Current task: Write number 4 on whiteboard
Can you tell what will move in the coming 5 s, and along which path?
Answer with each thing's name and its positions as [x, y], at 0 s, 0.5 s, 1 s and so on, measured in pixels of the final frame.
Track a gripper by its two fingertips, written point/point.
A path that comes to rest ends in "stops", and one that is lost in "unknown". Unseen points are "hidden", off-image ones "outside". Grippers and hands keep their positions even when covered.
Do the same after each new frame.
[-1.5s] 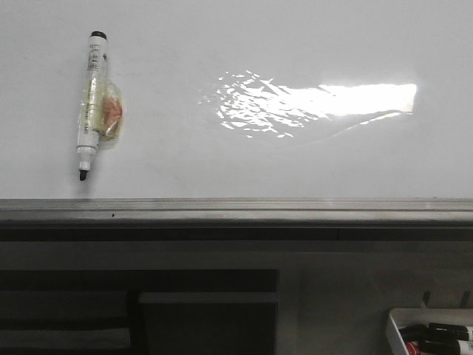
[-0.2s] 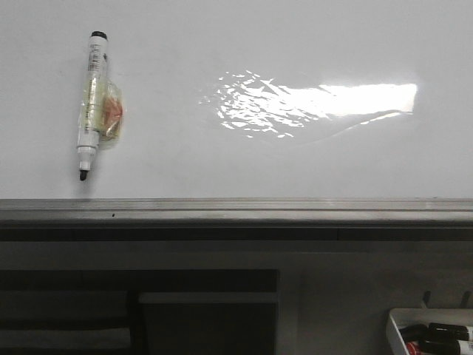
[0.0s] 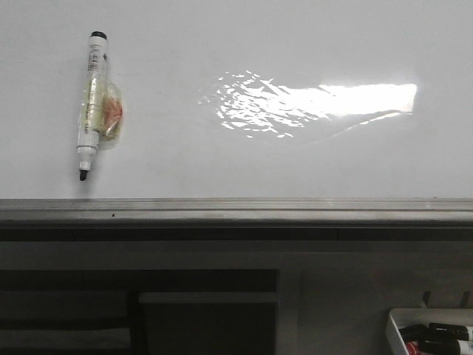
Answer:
white marker with taped magnet: [95, 106] [95, 106] [95, 106] [95, 106] [95, 106] [95, 106] [95, 106] [95, 106] [95, 105] [151, 110] [210, 111]
left gripper: outside outside outside outside outside outside [49, 69]/[15, 74] [103, 112]/[68, 109] [118, 146]/[96, 138] [145, 173]/[128, 154] [186, 190]/[168, 153]

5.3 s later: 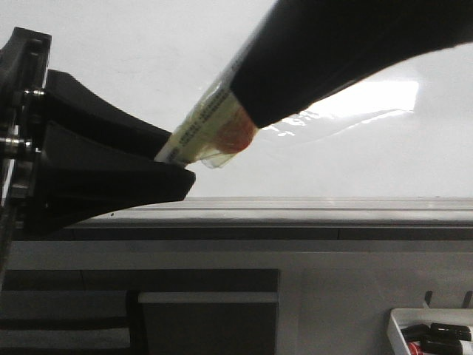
white marker with taped magnet: [214, 109] [210, 108] [217, 83] [230, 42] [243, 1] [229, 58] [302, 49] [262, 21] [234, 53] [209, 80] [200, 89]
left gripper: [190, 186]/[173, 146] [189, 188]/[170, 148] [154, 157]/[134, 125] [97, 103]/[74, 84] [41, 49]/[15, 44] [41, 47]/[15, 43] [42, 47]/[15, 43] [42, 47]/[15, 43] [99, 81]/[68, 54] [157, 117]/[124, 72] [207, 152]/[177, 112]
right gripper: [245, 108]/[259, 92] [222, 97]/[244, 86] outside outside outside [221, 46]/[246, 47] [299, 30]/[322, 33] [258, 4]/[281, 6] [232, 29]/[259, 30] [210, 50]/[239, 51] [201, 59]/[231, 58]

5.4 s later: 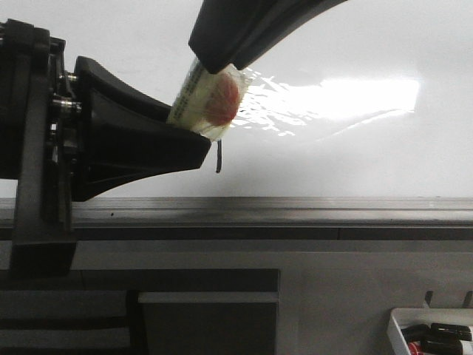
white marker with taped magnet: [200, 89] [166, 91] [133, 93] [112, 94] stops
left gripper: [206, 154]/[176, 121] [179, 146]/[148, 127] [152, 137]/[120, 132] [133, 129]/[93, 138] [128, 123]/[77, 141] outside outside outside outside outside outside

